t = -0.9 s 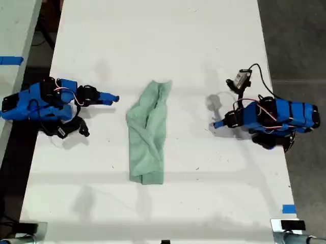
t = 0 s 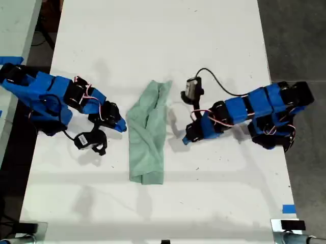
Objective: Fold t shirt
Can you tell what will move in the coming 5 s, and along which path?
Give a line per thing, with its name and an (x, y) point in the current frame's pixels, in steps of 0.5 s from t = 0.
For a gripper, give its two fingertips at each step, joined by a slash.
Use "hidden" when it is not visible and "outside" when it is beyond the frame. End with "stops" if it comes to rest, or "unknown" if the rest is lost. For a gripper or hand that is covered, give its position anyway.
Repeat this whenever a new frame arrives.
green t-shirt: (148, 134) (148, 134) (147, 135) (147, 134) (146, 130) (145, 126) (145, 122) (148, 120) stops
robot's left gripper: (127, 130)/(127, 130) (140, 169)/(140, 170) (137, 176)/(146, 178) (141, 184)/(141, 184) (135, 194)/(135, 194) (136, 137)/(136, 137) (129, 109)/(131, 109) (115, 103)/(118, 101) (107, 108)/(107, 108) (112, 113)/(112, 113) (112, 111)/(113, 110)
robot's right gripper: (186, 139)/(186, 140) (164, 164)/(164, 165) (162, 171)/(155, 176) (160, 177)/(159, 178) (160, 192)/(159, 194) (151, 129)/(150, 130) (169, 104)/(168, 105) (181, 92)/(166, 96) (220, 120)/(219, 120) (222, 131)/(222, 132) (222, 131)/(220, 132)

